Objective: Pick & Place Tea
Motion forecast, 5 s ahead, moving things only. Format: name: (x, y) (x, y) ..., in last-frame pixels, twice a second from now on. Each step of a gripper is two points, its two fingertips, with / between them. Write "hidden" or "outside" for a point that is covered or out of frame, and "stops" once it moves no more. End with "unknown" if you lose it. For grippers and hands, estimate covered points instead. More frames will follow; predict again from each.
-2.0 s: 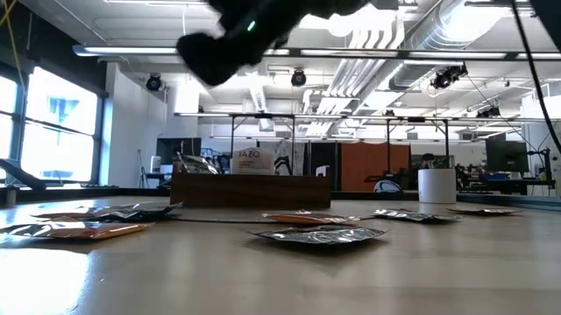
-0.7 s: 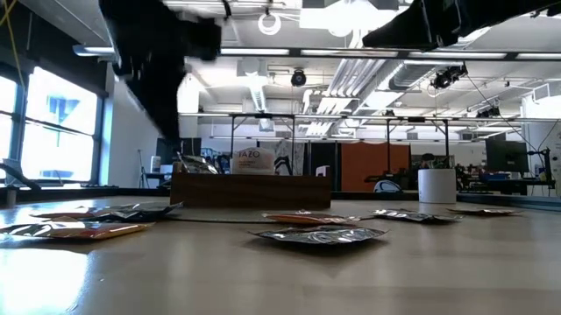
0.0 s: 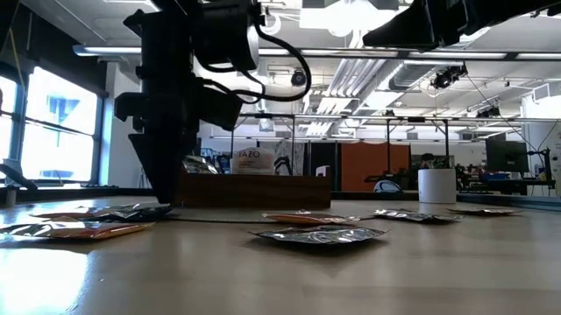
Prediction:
dark green foil tea packet: (134, 211) (135, 208) (132, 209) (129, 209) (129, 208) (128, 208) (126, 209) (124, 211) (119, 203) (121, 212) (121, 212)
robot's left gripper: (172, 202)/(168, 203) (172, 220)/(166, 222) (170, 204)/(168, 205) (183, 178)/(179, 179) (160, 214)/(148, 220) (152, 220)/(150, 220) (167, 195)/(166, 195) (176, 193)/(166, 195) (163, 218)/(152, 222) (162, 175)/(158, 176) (136, 162)/(132, 172)

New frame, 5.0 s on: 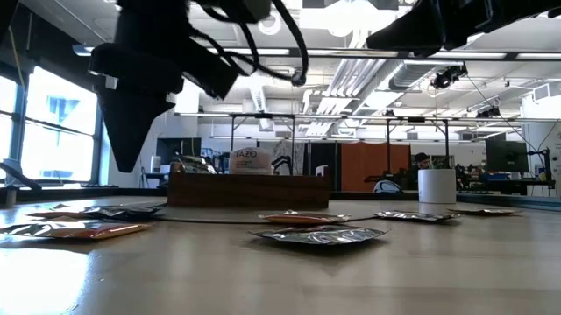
dark green foil tea packet: (121, 212) (115, 212) (112, 212) (116, 211) (123, 207) (123, 207) (121, 208) (128, 209) (144, 199) (163, 175) (210, 145)
orange foil tea packet: (304, 218) (304, 218) (304, 218) (304, 218) (304, 218) (304, 218) (304, 218) (317, 219) (331, 221) (336, 221) (337, 221)
orange foil tea packet: (71, 213) (64, 210) (61, 209) (69, 209) (81, 207) (81, 207) (81, 207) (82, 207) stops
wooden tea box on round turntable: (249, 191) (249, 191) (249, 191) (251, 191) (254, 191) (254, 191) (254, 191) (259, 191) (263, 191) stops
robot's left gripper: (136, 162)/(132, 172) (118, 200)/(120, 217) (107, 228)/(106, 236) (130, 214)/(130, 215) (160, 178)/(160, 179) (119, 136)/(114, 148) (146, 174)/(153, 174) (115, 205)/(121, 211) (126, 232)/(128, 234) (152, 205)/(152, 205) (225, 125)/(225, 125)

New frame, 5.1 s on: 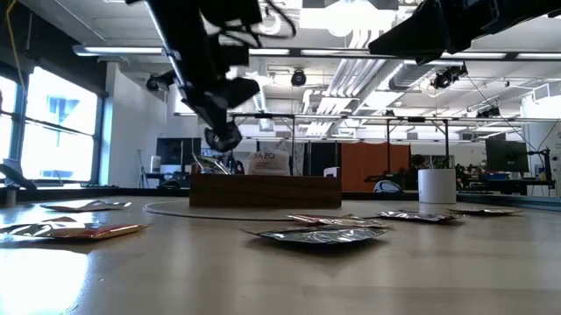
dark green foil tea packet: (223, 138) (223, 156) (223, 168) stops
dark green foil tea packet: (415, 216) (415, 216) (415, 216) (415, 216) (415, 216) (415, 216) (423, 216) (421, 214) (478, 224) (489, 226) (489, 226)
robot's left gripper: (226, 133)/(226, 133) (222, 168)/(222, 168) (221, 167)/(221, 167) (222, 165)/(234, 173) (216, 119)/(229, 124) (183, 76)/(197, 80) (172, 85)/(186, 90) (171, 87)/(185, 92) (200, 89)/(214, 90) (213, 87)/(227, 86) (212, 88)/(225, 88)
robot's right gripper: (369, 49)/(369, 49) (370, 51)/(370, 52) (370, 52)/(370, 52) (370, 52)/(370, 52) (377, 66)/(375, 67) (417, 148)/(407, 150) (443, 222)/(436, 217) (457, 235)/(455, 234) (505, 224)/(503, 223) (512, 172)/(499, 171) (493, 209)/(483, 208)

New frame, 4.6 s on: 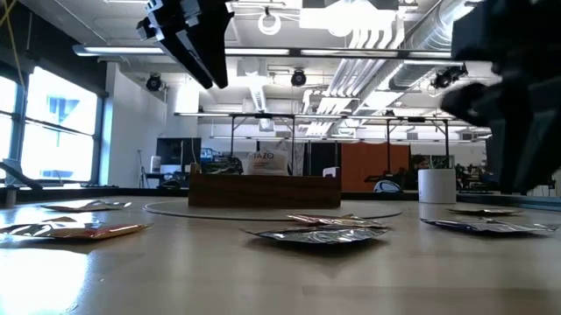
dark green foil tea packet: (489, 226) (489, 226) (489, 226) (489, 226) (489, 226) (489, 226) (487, 226) (478, 225) (463, 225) (448, 224) (449, 224)
robot's left gripper: (213, 87)/(227, 87) (212, 89)/(225, 88) (212, 88)/(225, 88) (212, 88)/(225, 88) (212, 88)/(225, 88) (213, 88)/(224, 88) (250, 94)/(262, 89) (398, 164)/(422, 151) (386, 216)/(409, 214) (386, 227)/(410, 226) (389, 229)/(413, 227)
robot's right gripper: (521, 191)/(504, 189) (491, 209)/(482, 208) (518, 226)/(520, 228) (532, 220)/(540, 229) (546, 219)/(556, 228) (552, 227)/outside (537, 228)/(554, 239) (534, 228)/(549, 239) (511, 220)/(522, 230) (470, 209)/(481, 220) (490, 227)/(500, 236)

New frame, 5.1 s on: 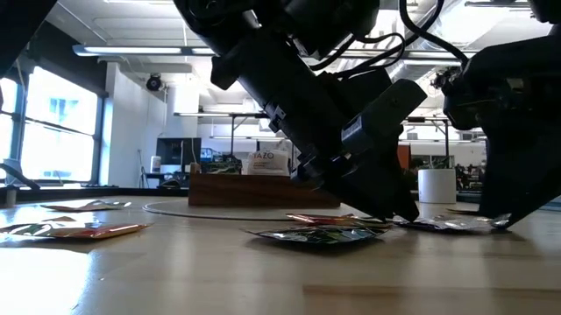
dark green foil tea packet: (451, 224) (450, 224) (444, 225) (351, 146) (276, 135) (230, 134) (226, 150) (222, 165) (220, 171) stops
robot's left gripper: (389, 229)/(413, 228) (391, 229)/(415, 227) (381, 211)/(404, 205) (300, 10)/outside outside outside outside outside outside outside (300, 117)/(337, 81)
robot's right gripper: (502, 231)/(511, 239) (498, 233)/(503, 237) (489, 228)/(489, 228) (382, 138)/(382, 138) (274, 70)/(274, 70) (244, 138)/(244, 138) (240, 148)/(240, 145) (253, 139)/(251, 126) (340, 100)/(334, 95) (419, 125)/(400, 138) (413, 208)/(397, 206)

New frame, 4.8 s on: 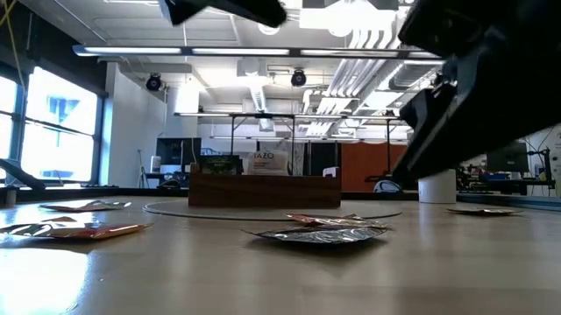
dark green foil tea packet: (316, 234) (320, 234) (323, 234) (324, 234) (318, 234) (311, 235) (317, 235) (339, 234) (360, 233) (371, 232) (381, 232)
robot's left gripper: (286, 19)/outside (264, 238)/(314, 216) (266, 185)/(320, 155) (236, 228)/(295, 205) (238, 234)/(297, 213) (241, 272)/(302, 254) (240, 272)/(295, 259) (283, 257)/(335, 241) (307, 250)/(360, 231) (311, 250)/(353, 236) (328, 244)/(330, 243)
robot's right gripper: (417, 176)/(399, 180) (403, 215)/(390, 214) (387, 208)/(375, 205) (378, 203)/(369, 207) (395, 210)/(382, 215) (384, 246)/(372, 246) (422, 253)/(396, 257) (454, 238)/(415, 248) (513, 248)/(456, 259) (484, 265)/(447, 265) (471, 271)/(439, 269)

